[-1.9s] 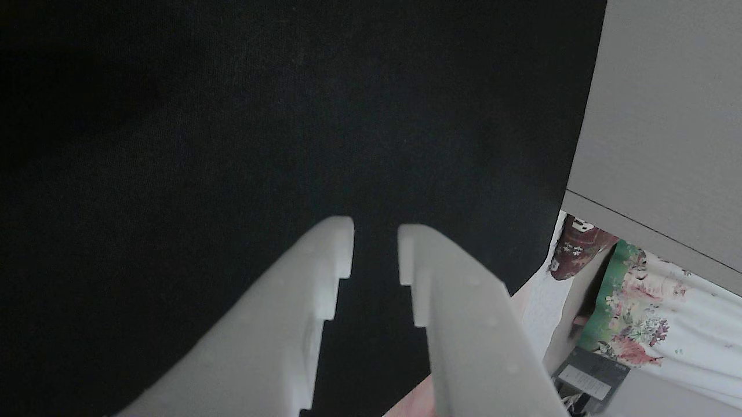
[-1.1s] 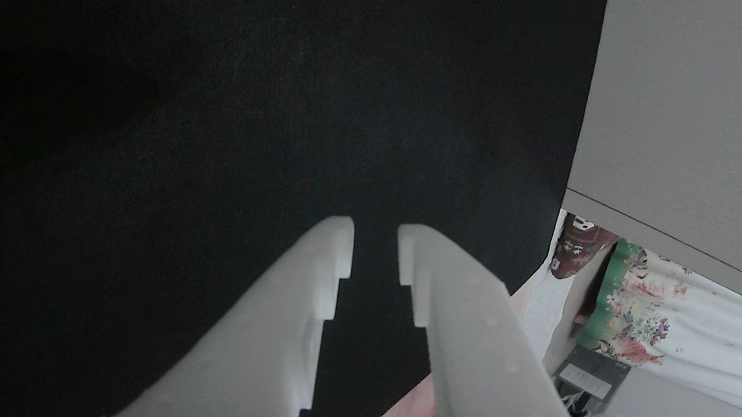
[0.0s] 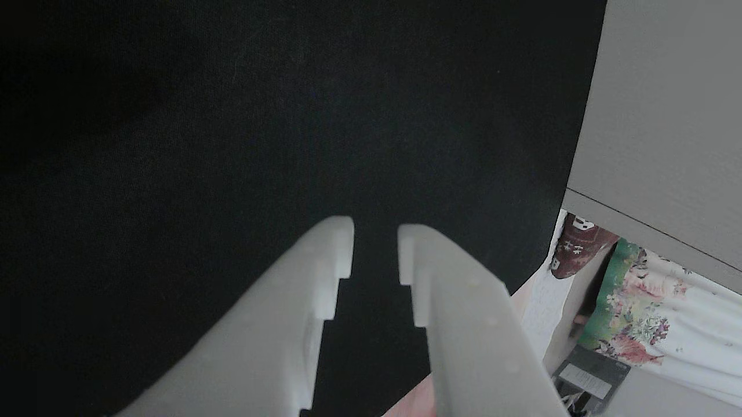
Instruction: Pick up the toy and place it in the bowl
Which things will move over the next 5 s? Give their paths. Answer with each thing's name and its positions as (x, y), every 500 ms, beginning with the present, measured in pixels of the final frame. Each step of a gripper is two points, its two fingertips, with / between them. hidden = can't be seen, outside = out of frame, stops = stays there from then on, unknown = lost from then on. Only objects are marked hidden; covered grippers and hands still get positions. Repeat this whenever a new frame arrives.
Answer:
red toy meat cube: hidden hidden hidden hidden hidden hidden hidden hidden (331, 73) (329, 183) (347, 179)

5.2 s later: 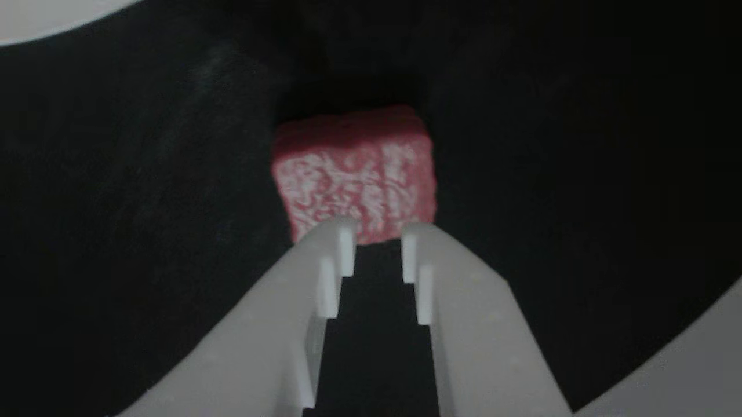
red toy meat cube: (354, 177) (395, 167) (424, 180) (449, 200) (501, 247) (495, 262) (463, 256) (447, 251) (446, 249) (444, 251) (431, 138)
white gripper: (347, 218)/(410, 226) (347, 218)/(492, 223) (347, 218)/(595, 237) (347, 218)/(705, 256) (347, 218)/(705, 256) (347, 218)/(642, 241) (344, 217)/(574, 232) (341, 216)/(556, 232) (340, 215)/(555, 233) (339, 215)/(553, 235) (341, 217)/(582, 236)

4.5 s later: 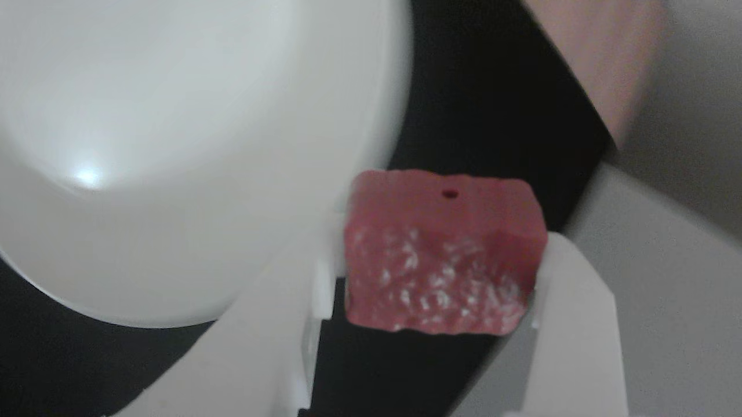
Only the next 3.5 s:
red toy meat cube: (444, 251) (431, 138) (418, 25) hidden hidden hidden hidden hidden
white gripper: (339, 215)/(553, 235) (341, 217)/(582, 236) (344, 219)/(611, 237) (344, 219)/(414, 227) (345, 227)/(414, 235) (344, 222)/(410, 231) stops

